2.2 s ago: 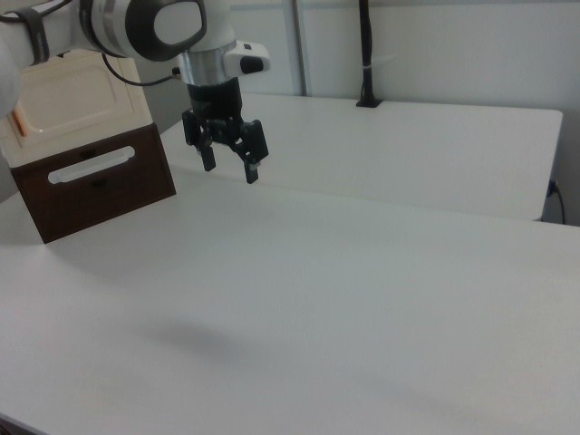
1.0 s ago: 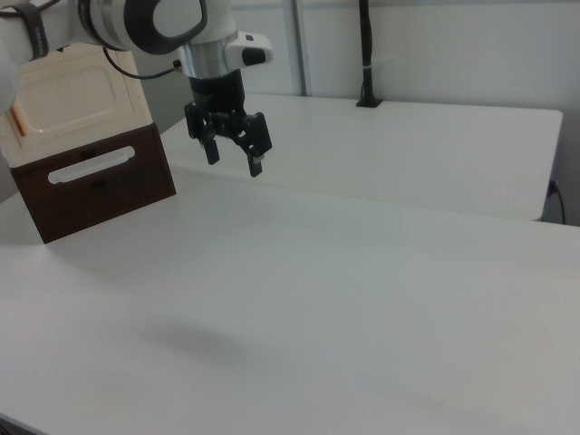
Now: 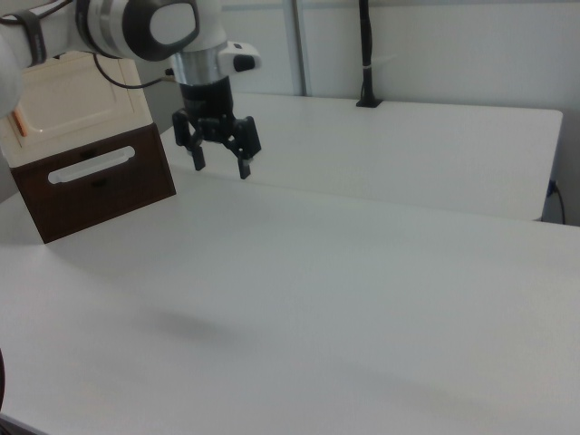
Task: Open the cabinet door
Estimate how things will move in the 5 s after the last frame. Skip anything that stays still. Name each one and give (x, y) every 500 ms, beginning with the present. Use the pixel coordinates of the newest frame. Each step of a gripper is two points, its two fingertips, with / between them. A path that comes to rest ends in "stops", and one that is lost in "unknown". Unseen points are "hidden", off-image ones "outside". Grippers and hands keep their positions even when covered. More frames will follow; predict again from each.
gripper: (246, 177)/(205, 170) (185, 155)/(141, 155) (125, 124)/(81, 130) (59, 102)/(14, 111) (29, 104)/outside (31, 112)/outside (32, 113)/outside (23, 119)/(7, 123) (19, 120)/(13, 121) (20, 122)/(14, 124) (33, 152)/(16, 155)

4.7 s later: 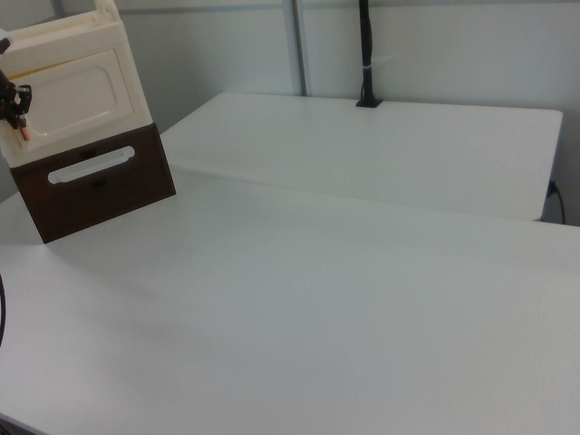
cream cabinet door with orange handle: (68, 101) (69, 101) (69, 102) (70, 102) (70, 102) (70, 102) (70, 103) (73, 104) (81, 105) (95, 104) (115, 101)
gripper: (22, 125)/(16, 126) (50, 166)/(21, 171) (115, 168)/(70, 171) (149, 148)/(105, 147) (89, 108)/(45, 106) (26, 97)/outside (15, 94)/outside (26, 101)/outside (53, 91)/(21, 90) (119, 92)/(91, 94) (133, 83)/(101, 84)

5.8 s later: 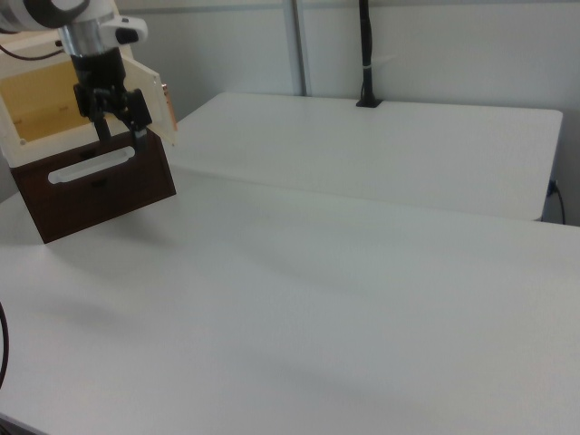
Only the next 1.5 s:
gripper: (141, 149)/(108, 141) (178, 175)/(142, 168) (213, 178)/(178, 169) (229, 163)/(193, 151)

